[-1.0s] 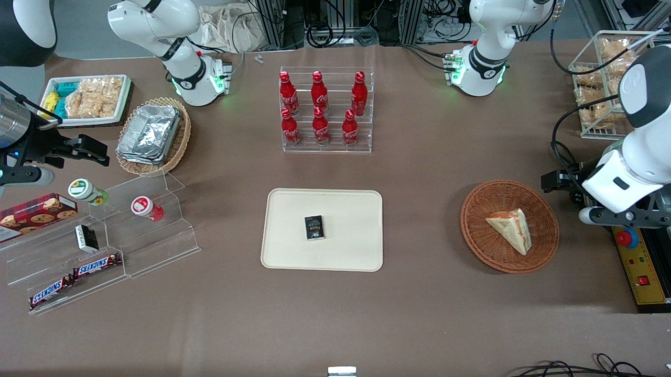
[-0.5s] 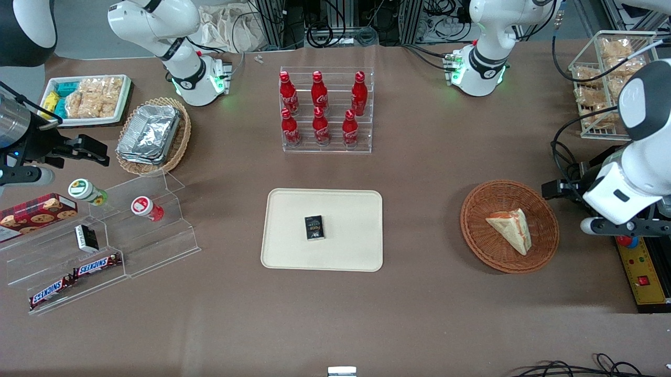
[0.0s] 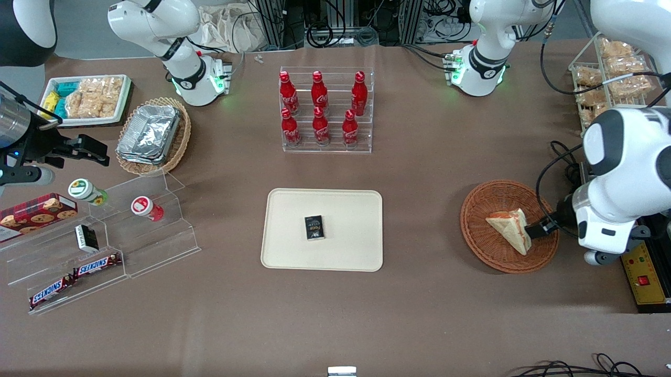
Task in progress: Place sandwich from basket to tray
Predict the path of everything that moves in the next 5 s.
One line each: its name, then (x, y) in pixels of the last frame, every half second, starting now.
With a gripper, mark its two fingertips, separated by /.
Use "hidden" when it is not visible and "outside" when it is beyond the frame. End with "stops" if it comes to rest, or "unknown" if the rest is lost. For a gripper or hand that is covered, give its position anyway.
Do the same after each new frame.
triangular sandwich: (512, 228) (512, 228) (512, 230) (513, 233) (514, 235) (509, 229) hidden hidden hidden hidden (361, 239)
gripper: (532, 238)/(559, 219) (513, 239)/(534, 219) (509, 237)/(529, 217) (506, 239)/(523, 220) (513, 238)/(520, 231) (512, 231)/(518, 226) (427, 227)/(433, 225) (376, 235)/(382, 234) (357, 235)/(365, 235) (368, 234)/(398, 231) (435, 222)/(471, 217)

